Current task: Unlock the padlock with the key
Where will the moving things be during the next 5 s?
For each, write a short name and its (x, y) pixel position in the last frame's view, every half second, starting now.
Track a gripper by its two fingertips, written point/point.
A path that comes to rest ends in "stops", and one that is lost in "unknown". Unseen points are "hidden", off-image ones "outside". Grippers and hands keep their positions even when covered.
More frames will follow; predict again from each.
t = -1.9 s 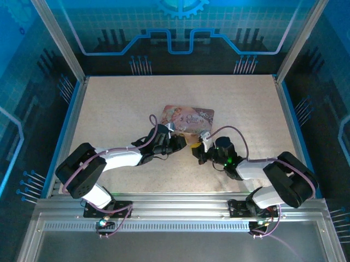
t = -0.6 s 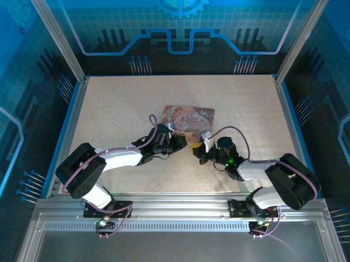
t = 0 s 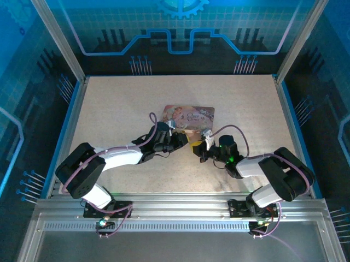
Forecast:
robot's left gripper: (186, 142)/(188, 140) (186, 141)/(188, 140) (186, 141)/(188, 140) (187, 140)/(189, 139) (186, 139)/(188, 137) (187, 144)/(190, 142) (186, 148)/(191, 145) (176, 152)/(183, 147) (175, 152)/(179, 147) (181, 153)/(183, 148) (182, 150)/(185, 145)

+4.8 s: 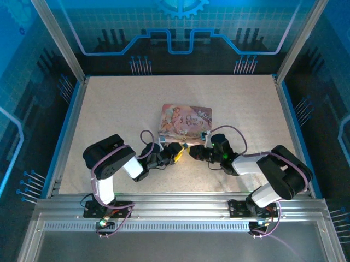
small blue padlock: (185, 146) (185, 145) (185, 145) (183, 145) (179, 146) (177, 147) (176, 147) stops
small silver key: (187, 149) hidden hidden (186, 147) (181, 148) (179, 150) hidden hidden hidden hidden hidden
robot's left gripper: (181, 153)/(183, 147) (184, 148)/(185, 144) (184, 146)/(184, 145) (182, 144)/(182, 143) (176, 145)/(176, 145) (175, 146)/(175, 146) (174, 148)/(174, 147) stops
robot's right gripper: (188, 150)/(188, 150) (187, 150)/(187, 150) (186, 149)/(189, 150) (192, 145)/(201, 142) (188, 157)/(196, 142) (182, 161)/(186, 149) (177, 156)/(179, 148) (177, 153)/(178, 149) (177, 149)/(177, 149) stops

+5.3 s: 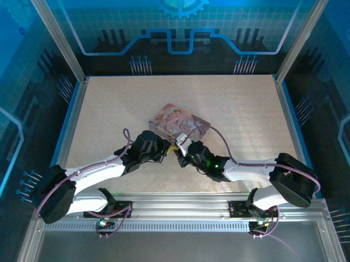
small blue padlock: (173, 146) (174, 146) (174, 146) (176, 147) (179, 149) (182, 151) (181, 152) stops
small silver key: hidden hidden hidden hidden hidden (186, 156) (183, 156) (180, 158) (178, 158) stops
robot's left gripper: (171, 145)/(172, 145) (172, 146)/(172, 145) (172, 146)/(172, 146) (172, 148)/(174, 142) (163, 147)/(168, 139) (158, 148)/(165, 140) (158, 148)/(165, 140) (148, 144)/(161, 136) (141, 133)/(156, 126) (152, 132)/(164, 126) (156, 133)/(164, 129)
robot's right gripper: (176, 147)/(176, 147) (176, 148)/(176, 147) (176, 148)/(176, 148) (178, 152)/(178, 151) (181, 154)/(181, 154) (187, 156)/(187, 157) (188, 156)/(189, 156) (191, 154)/(196, 156) (191, 150)/(204, 152) (187, 153)/(200, 154) (188, 151)/(200, 152)

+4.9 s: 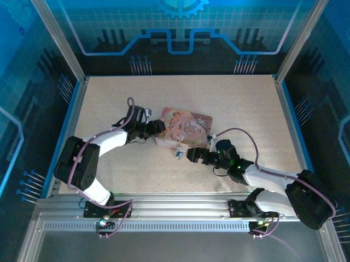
pink illustrated tin box: (183, 130) (181, 130) (177, 131) stops
robot's left gripper: (156, 132)/(164, 128) (157, 140)/(165, 136) (156, 147)/(164, 143) (156, 149)/(164, 145) stops
robot's right gripper: (187, 151)/(200, 153) (191, 144)/(203, 146) (189, 139)/(200, 140) (189, 143)/(199, 141) (184, 151)/(191, 148) (181, 153)/(188, 150) (180, 151)/(186, 148) (181, 151)/(184, 148) (182, 151)/(184, 149) (183, 150)/(184, 150) (185, 150)/(185, 150)

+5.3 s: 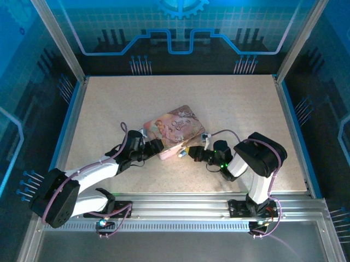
small blue padlock: (183, 152) (185, 151) (186, 150) (187, 148) (188, 147) (187, 146) (188, 144) (192, 142) (197, 145) (202, 152) (203, 159)
small silver key: (180, 156) (181, 155) (183, 154) (185, 152) (185, 150) (184, 150) (185, 148) (189, 145) (194, 149) (200, 156) (201, 164)
robot's left gripper: (155, 150)/(163, 146) (154, 151)/(163, 146) (153, 153)/(162, 147) (152, 153)/(162, 148) (153, 153)/(162, 148) (166, 140)/(176, 137) (168, 140)/(178, 137) (168, 140)/(178, 137) (157, 139)/(170, 136) (148, 139)/(161, 135) (148, 144)/(161, 139)
robot's right gripper: (187, 148)/(187, 148) (188, 147)/(188, 147) (189, 146)/(189, 146) (191, 144)/(191, 144) (191, 144)/(192, 144) (189, 144)/(189, 144) (191, 141)/(191, 141) (195, 138)/(195, 138) (199, 140)/(199, 140) (207, 148)/(208, 148) (207, 157)/(208, 157)

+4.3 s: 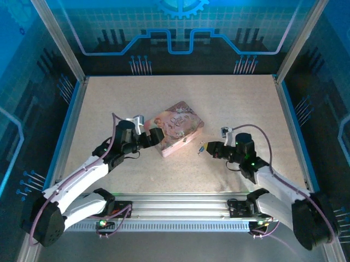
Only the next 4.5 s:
small blue padlock: (202, 148) (203, 156) (203, 164) stops
small silver key: (199, 153) (200, 161) (202, 169) stops
robot's left gripper: (150, 137)/(163, 133) (148, 144)/(161, 139) (148, 145)/(161, 141) (148, 146)/(161, 141) (144, 144)/(158, 139) (121, 139)/(136, 132) (109, 141)/(126, 134) (104, 134)/(123, 128) (107, 129)/(126, 127) (114, 127)/(133, 126)
robot's right gripper: (205, 145)/(205, 145) (208, 155)/(208, 155) (206, 159)/(206, 159) (202, 159)/(205, 160) (207, 149)/(210, 150) (224, 132)/(231, 134) (234, 127)/(250, 132) (235, 129)/(253, 131) (228, 127)/(246, 125) (227, 122)/(245, 120)

